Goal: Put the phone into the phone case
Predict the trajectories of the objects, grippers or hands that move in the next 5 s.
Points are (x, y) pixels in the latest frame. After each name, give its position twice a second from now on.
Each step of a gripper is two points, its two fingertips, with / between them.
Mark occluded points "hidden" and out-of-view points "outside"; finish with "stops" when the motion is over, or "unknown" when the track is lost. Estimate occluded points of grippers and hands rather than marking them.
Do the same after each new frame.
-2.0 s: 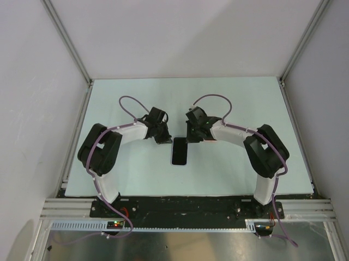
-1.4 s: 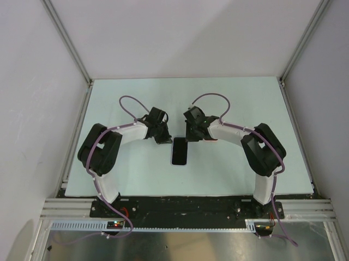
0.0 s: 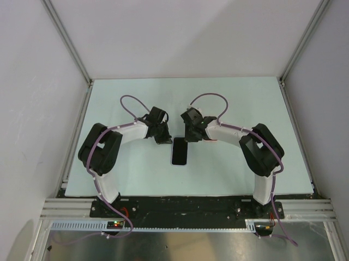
robot's left gripper: (172, 143)/(172, 143) (172, 143)/(172, 143) (172, 143)/(172, 143) (172, 142)/(172, 142) (172, 142)/(172, 142) (166, 147)/(166, 147) (173, 165)/(173, 165) (172, 164)/(172, 164) (164, 158)/(164, 158) (168, 167)/(168, 167) (173, 165)/(173, 165)
robot's right gripper: (188, 140)/(189, 140) (188, 141)/(188, 141) (188, 142)/(188, 142) (188, 143)/(188, 143) (186, 140)/(189, 140) (188, 135)/(191, 135) (184, 132)/(186, 132) (188, 138)/(190, 137) (193, 145)/(195, 145) (188, 133)/(190, 133) (186, 136)/(187, 136)

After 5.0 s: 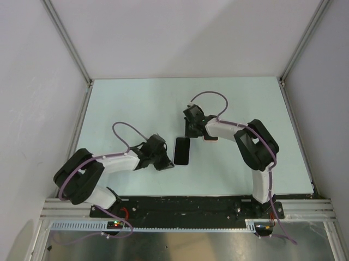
black phone in lilac case: (182, 151) (181, 162) (181, 163) (182, 163) (183, 161) (181, 156) (180, 149) stops
robot's left gripper: (173, 165)/(173, 165) (163, 151)/(163, 151) (165, 174)/(165, 174) (172, 177)/(172, 177) (172, 175)/(172, 175) (166, 164)/(166, 164) (166, 136)/(166, 136) (161, 139)/(161, 139) (159, 142)/(159, 142) stops
robot's right gripper: (186, 136)/(188, 136) (189, 148)/(191, 148) (190, 148)/(192, 148) (191, 148)/(192, 148) (191, 148)/(193, 148) (195, 146)/(197, 147) (197, 151)/(199, 151) (199, 155)/(201, 155) (196, 153)/(198, 153) (194, 150)/(195, 150) (194, 150)/(195, 150)

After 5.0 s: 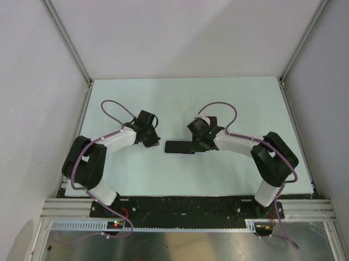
robot's left gripper: (158, 143)/(158, 143) (156, 145)/(156, 145) (156, 146)/(156, 146) (161, 146)/(163, 145) (163, 151)/(165, 150) (163, 151)/(165, 150) (164, 151)/(166, 150) (163, 147)/(166, 147) (163, 147)/(166, 146) (159, 151)/(162, 150) (146, 148)/(153, 145)
robot's right gripper: (194, 150)/(195, 150) (195, 152)/(195, 152) (195, 151)/(197, 151) (194, 150)/(197, 151) (194, 150)/(196, 150) (193, 149)/(196, 149) (192, 149)/(196, 149) (191, 148)/(196, 148) (189, 148)/(196, 148) (185, 151)/(193, 149) (175, 149)/(182, 141)

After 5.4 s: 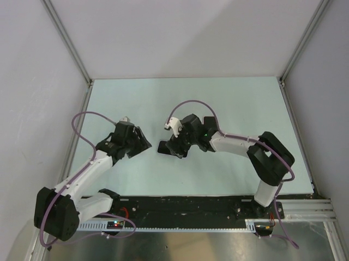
black phone in lilac case: (173, 149) (173, 149) (172, 145) (172, 143) (172, 143) (172, 143) (172, 143) (177, 139) (190, 129) (196, 125) (197, 128)
robot's right gripper: (172, 153)/(180, 139) (171, 157)/(178, 142) (172, 152)/(177, 143) (186, 132)/(190, 130) (171, 141)/(186, 134) (166, 146)/(180, 137) (166, 149)/(179, 138) (168, 144)/(179, 137) (189, 123)/(202, 123) (192, 123)/(205, 125) (190, 128)/(205, 130)

